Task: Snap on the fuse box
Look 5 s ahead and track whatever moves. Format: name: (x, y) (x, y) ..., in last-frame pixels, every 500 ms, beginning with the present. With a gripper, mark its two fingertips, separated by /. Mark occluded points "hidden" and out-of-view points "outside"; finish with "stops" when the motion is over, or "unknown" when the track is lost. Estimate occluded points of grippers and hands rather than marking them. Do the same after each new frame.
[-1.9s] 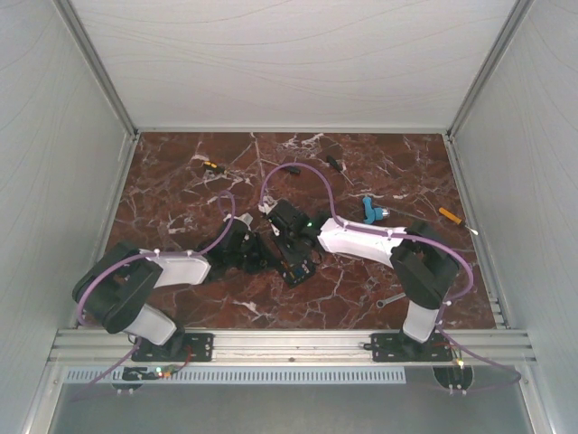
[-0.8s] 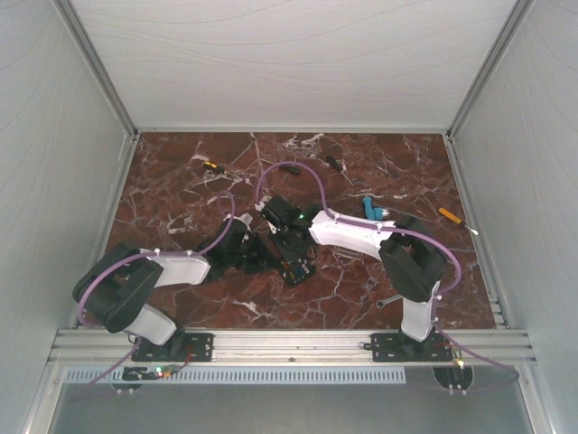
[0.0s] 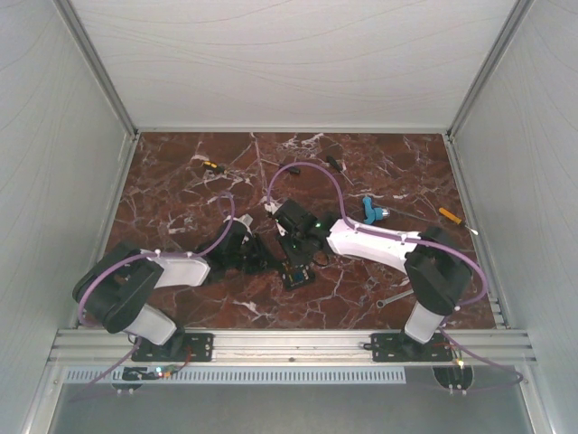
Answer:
left gripper: (282, 267)/(281, 264) (282, 267)/(281, 264) (282, 267)/(281, 264) (278, 268)/(277, 265) (267, 271)/(269, 266) (252, 269)/(266, 260) (247, 269)/(267, 258) stops
right gripper: (296, 265)/(300, 264) (295, 268)/(299, 267) (294, 266)/(298, 265) (293, 262)/(298, 261) (293, 236)/(304, 234) (293, 217)/(303, 213) (292, 213)/(301, 210) (294, 213)/(301, 211) (298, 217)/(304, 215) (309, 237)/(317, 233) (314, 250)/(326, 244)

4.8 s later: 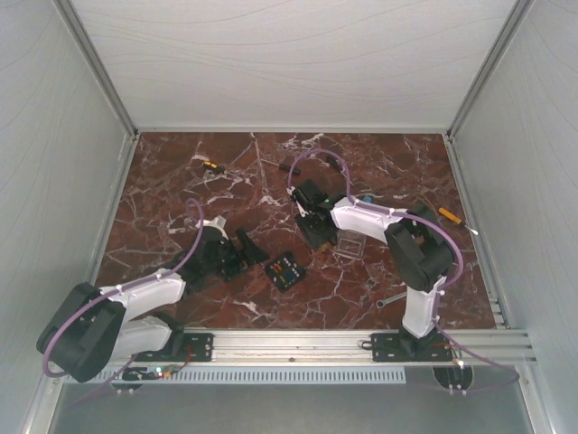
small orange blade fuse: (323, 248) (323, 248) (323, 250) (323, 256) hidden (323, 257) (324, 257) (324, 257) hidden hidden (299, 238)
left gripper: (247, 269)/(268, 258) (247, 269)/(269, 258) (247, 270)/(269, 259) (247, 271)/(269, 260) (247, 271)/(269, 260) (248, 271)/(269, 260) (249, 271)/(270, 260) (251, 271)/(272, 260) (262, 272)/(278, 259) (284, 262)/(292, 251) (296, 248)/(300, 242)
right gripper: (314, 250)/(325, 244) (314, 250)/(326, 244) (314, 252)/(326, 246) (312, 261)/(325, 254) (318, 265)/(330, 260) (320, 257)/(329, 253) (321, 258)/(328, 255) (320, 256)/(324, 255) (309, 242)/(313, 243) (299, 234)/(302, 237) (298, 234)/(301, 238)

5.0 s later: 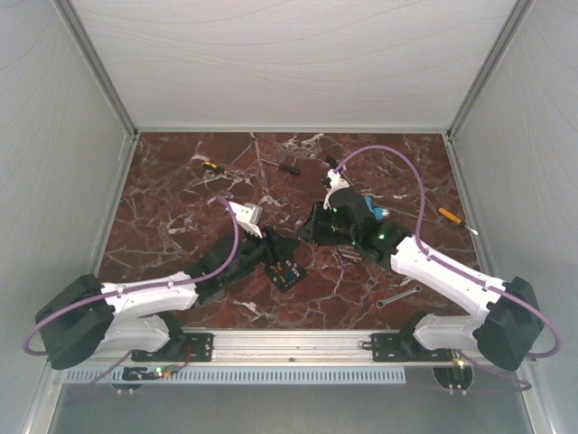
small orange blade fuse: (299, 238) hidden (294, 229) (294, 242) (296, 256) (295, 259) hidden hidden hidden hidden hidden
left gripper: (296, 248)/(300, 241) (298, 243)/(301, 239) (294, 237)/(296, 234) (292, 248)/(293, 244) (293, 259)/(294, 256) (294, 262)/(294, 258) (289, 260)/(290, 256) (281, 257)/(283, 252) (275, 258)/(277, 253) (273, 267)/(272, 262) (271, 272)/(270, 268)
right gripper: (298, 234)/(301, 238) (295, 233)/(298, 238) (302, 228)/(304, 232) (300, 238)/(303, 242) (296, 251)/(299, 254) (294, 256)/(297, 259) (292, 255)/(295, 258) (290, 252)/(292, 255) (288, 254)/(291, 256) (287, 263)/(290, 263) (286, 268)/(290, 268)

